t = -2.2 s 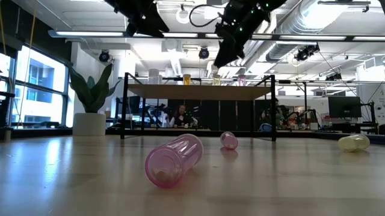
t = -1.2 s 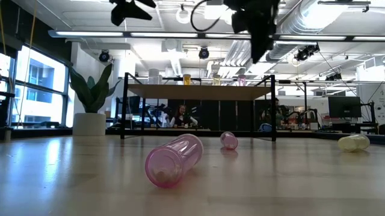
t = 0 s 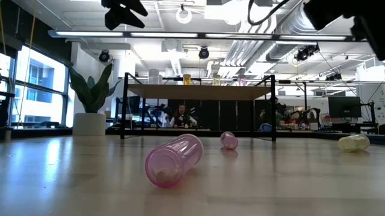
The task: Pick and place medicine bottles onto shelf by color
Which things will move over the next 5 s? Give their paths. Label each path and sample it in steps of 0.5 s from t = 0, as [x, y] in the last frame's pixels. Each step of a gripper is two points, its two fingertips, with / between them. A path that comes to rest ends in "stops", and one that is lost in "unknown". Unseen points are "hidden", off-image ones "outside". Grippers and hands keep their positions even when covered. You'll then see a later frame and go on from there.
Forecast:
white medicine bottle: hidden hidden hidden hidden hidden hidden hidden [343, 120] [264, 66] [217, 22] [200, 1]
robot's left gripper: [144, 26]/[147, 15] [140, 15]/outside [139, 13]/outside [139, 12]/outside [139, 13]/outside [140, 14]/outside [140, 14]/outside [141, 14]/outside [138, 11]/outside [147, 9]/outside [170, 5]/outside
robot's right gripper: outside outside outside outside outside outside outside [384, 142]/[363, 143] [261, 69]/[261, 77] [204, 15]/[209, 25] [192, 0]/[195, 10]

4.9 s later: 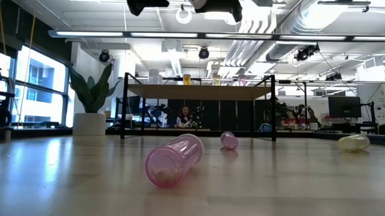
white medicine bottle: [200, 1] [196, 7] [192, 23] [191, 25] [191, 25] [192, 25] [188, 34] [173, 42] [152, 45] [145, 52] [147, 61]
robot's left gripper: [168, 4]/outside [177, 19]/[177, 2] [180, 29]/[181, 10] [186, 28]/[187, 10] [186, 23]/[186, 10] [186, 22]/[186, 11] [185, 31]/[185, 22] [167, 45]/[168, 40] [142, 44]/[144, 42] [145, 51]/[148, 48] [147, 70]/[150, 67]
robot's right gripper: outside/[195, 9] [196, 13]/[199, 22] [194, 31]/[197, 40] [194, 32]/[197, 41] [194, 32]/[197, 41] [194, 32]/[197, 41] [193, 36]/[198, 48] [204, 38]/[209, 48] [212, 50]/[218, 57] [216, 56]/[222, 61] [216, 56]/[222, 62]

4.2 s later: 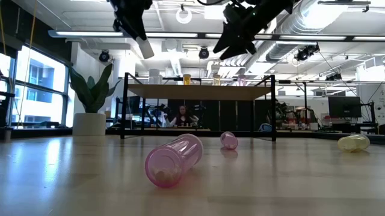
white medicine bottle: [144, 46] [146, 56] [148, 65] [149, 72] [150, 72] [152, 74] stops
robot's left gripper: [142, 44]/[144, 40] [148, 60]/[151, 57] [147, 70]/[150, 68] [146, 69]/[148, 67] [148, 70]/[150, 68] [148, 70]/[151, 68] [147, 71]/[150, 69] [145, 65]/[148, 63] [141, 46]/[144, 43] [138, 43]/[140, 38] [128, 40]/[128, 32]
robot's right gripper: [214, 53]/[220, 59] [216, 56]/[222, 62] [216, 56]/[222, 62] [216, 56]/[222, 62] [216, 56]/[222, 62] [217, 58]/[223, 63] [218, 59]/[224, 64] [218, 59]/[224, 64] [217, 57]/[223, 63] [217, 51]/[225, 62] [240, 51]/[256, 64]

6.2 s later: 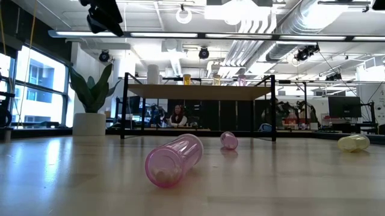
translucent yellow medicine bottle: hidden hidden hidden hidden hidden hidden [375, 47] [237, 36] [231, 40] [224, 43] [224, 53]
robot's left gripper: [121, 35]/[120, 23] [120, 35]/[120, 21] [120, 35]/[120, 21] [120, 35]/[120, 22] [120, 36]/[120, 22] [120, 36]/[119, 22] [123, 41]/[122, 30] [123, 51]/[122, 43] [123, 54]/[124, 48] stops
robot's right gripper: outside outside outside outside outside outside outside/[370, 45] [240, 25]/[243, 34] [217, 36]/[220, 40] [223, 41]/[226, 43] [225, 49]/[227, 51]

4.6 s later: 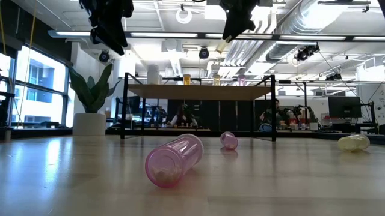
translucent yellow medicine bottle: [223, 44] [224, 56] [220, 67] [220, 72] [220, 77] stops
robot's right gripper: [224, 40]/[227, 42] [225, 52]/[227, 54] [221, 64]/[222, 66] [222, 72]/[223, 74] [222, 74]/[223, 76] stops

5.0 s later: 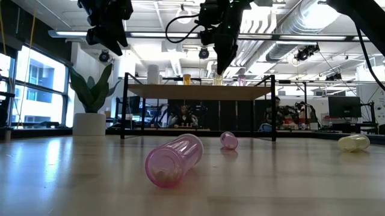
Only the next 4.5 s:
robot's right gripper: [219, 74]/[221, 75] [220, 74]/[221, 75] [219, 74]/[220, 75] [219, 74]/[220, 75] [219, 74]/[220, 75] [219, 74]/[220, 75] [219, 74]/[221, 75] [220, 75]/[222, 75] [229, 73]/[231, 75] [235, 50]/[238, 55]

